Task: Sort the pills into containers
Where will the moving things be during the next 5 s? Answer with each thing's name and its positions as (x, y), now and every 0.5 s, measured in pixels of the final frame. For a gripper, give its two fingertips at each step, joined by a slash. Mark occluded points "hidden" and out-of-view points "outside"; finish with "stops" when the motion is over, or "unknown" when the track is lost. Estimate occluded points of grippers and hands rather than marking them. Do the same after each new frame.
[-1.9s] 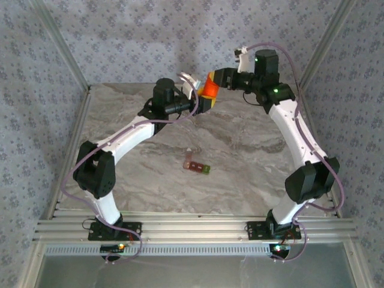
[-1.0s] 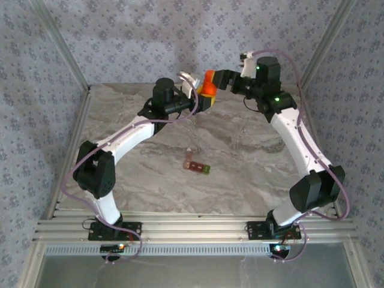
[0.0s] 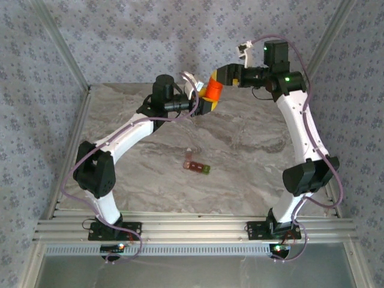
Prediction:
robot's right gripper: (213, 76)/(223, 77) (210, 80)/(220, 80) (209, 80)/(220, 81) (215, 74)/(226, 76) (213, 77)/(221, 78) (212, 79)/(219, 79) (208, 80)/(219, 81) (228, 69)/(239, 76) (220, 68)/(231, 70) (213, 74)/(222, 74) (213, 78)/(220, 78)

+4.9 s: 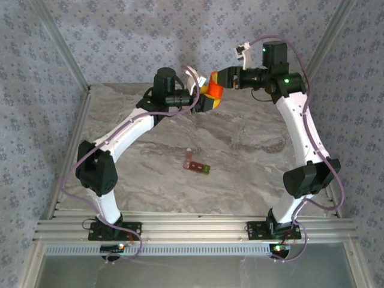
orange pill bottle: (214, 92) (212, 94) (212, 91) (210, 93) (210, 96) stops
orange bottle cap: (217, 77) (214, 79) (213, 77) (213, 78) (213, 82) stops
robot's left gripper: (215, 94)/(218, 100) (213, 95)/(217, 102) (212, 94)/(217, 100) (210, 91)/(214, 98) (209, 99)/(213, 106) (211, 100)/(214, 107) stops
robot's right gripper: (213, 78)/(220, 78) (208, 82)/(217, 81) (209, 80)/(221, 81) (228, 72)/(240, 76) (219, 74)/(231, 77) (216, 83)/(228, 84) (215, 83)/(226, 83) (212, 87)/(222, 86) (213, 88)/(219, 87) (210, 90)/(219, 89) (211, 87)/(222, 88)

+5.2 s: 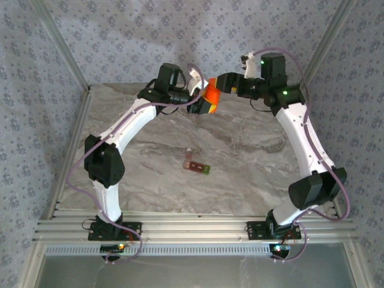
orange pill bottle: (212, 97) (213, 96) (215, 95) (215, 95) (214, 92) (213, 85) (210, 80) (211, 82) (209, 83) (208, 84) (212, 87)
orange bottle cap: (215, 83) (216, 82) (218, 80) (218, 80) (217, 77) (218, 72) (217, 68) (216, 71) (215, 71) (214, 71) (220, 75)
robot's left gripper: (211, 100)/(215, 106) (212, 97)/(215, 103) (214, 98)/(217, 105) (216, 97)/(218, 103) (214, 96)/(217, 101) (213, 92)/(217, 99) (215, 91)/(219, 98) (215, 93)/(219, 98) (211, 91)/(215, 97) (212, 92)/(215, 98) (216, 97)/(218, 104)
robot's right gripper: (215, 83)/(228, 86) (222, 93)/(232, 95) (214, 93)/(223, 94) (210, 93)/(217, 93) (210, 90)/(216, 91) (212, 84)/(216, 86) (209, 80)/(213, 83) (209, 83)/(213, 85) (218, 81)/(225, 86) (240, 61)/(246, 67) (220, 65)/(225, 69)

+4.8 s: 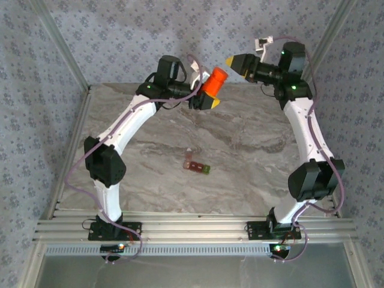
orange pill bottle: (212, 86) (212, 89) (212, 89) (210, 90) (211, 89) (212, 86) (210, 85) (201, 85) (189, 85) (192, 83) (199, 80)
orange bottle cap: (220, 74) (220, 76) (220, 77) (217, 77) (218, 76) (211, 99) (200, 129) (196, 139) stops
robot's left gripper: (216, 95)/(218, 102) (216, 98)/(218, 104) (216, 98)/(218, 105) (212, 100)/(215, 106) (213, 97)/(217, 103) (216, 96)/(218, 102) (214, 95)/(218, 102) (203, 90)/(209, 97) (192, 92)/(199, 99) (190, 91)/(196, 98) (206, 86)/(209, 92)
robot's right gripper: (227, 62)/(232, 67) (217, 69)/(222, 72) (215, 72)/(219, 74) (210, 74)/(217, 78) (214, 72)/(224, 81) (243, 64)/(249, 73) (240, 81)/(246, 91) (228, 98)/(236, 107) (202, 126)/(215, 129) (220, 106)/(231, 113) (220, 76)/(228, 77)

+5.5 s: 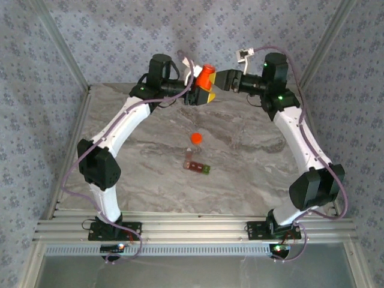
orange pill bottle: (205, 77) (206, 77) (208, 77) (208, 77) (208, 76) (208, 76) (208, 76) (207, 76) (205, 77) (196, 74) (184, 70)
robot's left gripper: (212, 90)/(214, 96) (214, 90)/(217, 96) (213, 89)/(216, 94) (204, 82)/(209, 88) (205, 81)/(210, 88) (206, 83)/(210, 88) (207, 83)/(210, 89) (209, 86)/(212, 91) (206, 85)/(210, 90) (196, 81)/(200, 85) (185, 80)/(190, 84)
robot's right gripper: (210, 77)/(216, 77) (202, 79)/(208, 78) (205, 77)/(208, 77) (213, 74)/(216, 75) (208, 75)/(211, 77) (205, 76)/(209, 78) (205, 76)/(208, 78) (204, 76)/(207, 78) (210, 71)/(214, 75) (222, 88)/(230, 94) (198, 126)/(212, 126)

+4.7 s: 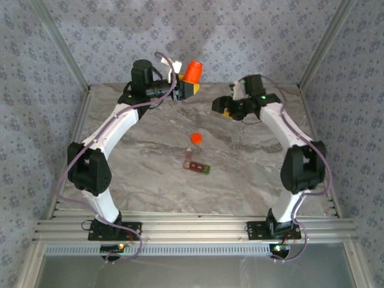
orange pill bottle: (193, 73) (181, 70) (178, 69) (178, 69) (178, 70) (178, 72) (179, 72) (179, 73) (189, 87) (199, 98) (206, 103)
orange bottle cap: (196, 139) (196, 139) (196, 139) (196, 139) (196, 138) (198, 138) (203, 139) (208, 140) (226, 105) (233, 83) (229, 82)
robot's left gripper: (193, 81)/(198, 86) (181, 77)/(187, 81) (180, 77)/(185, 81) (179, 77)/(185, 81) (179, 78)/(185, 82) (180, 80)/(185, 84) (180, 82)/(185, 86) (180, 82)/(185, 86) (185, 91)/(190, 96) (199, 105)/(203, 112) (204, 107)/(207, 115)
robot's right gripper: (211, 109)/(222, 114) (194, 129)/(208, 127) (188, 137)/(202, 133) (189, 140)/(202, 136) (192, 139)/(200, 137) (194, 137)/(202, 135) (203, 141)/(211, 139) (203, 142)/(211, 140) (211, 120)/(218, 120) (230, 79)/(235, 83) (221, 83)/(225, 87)

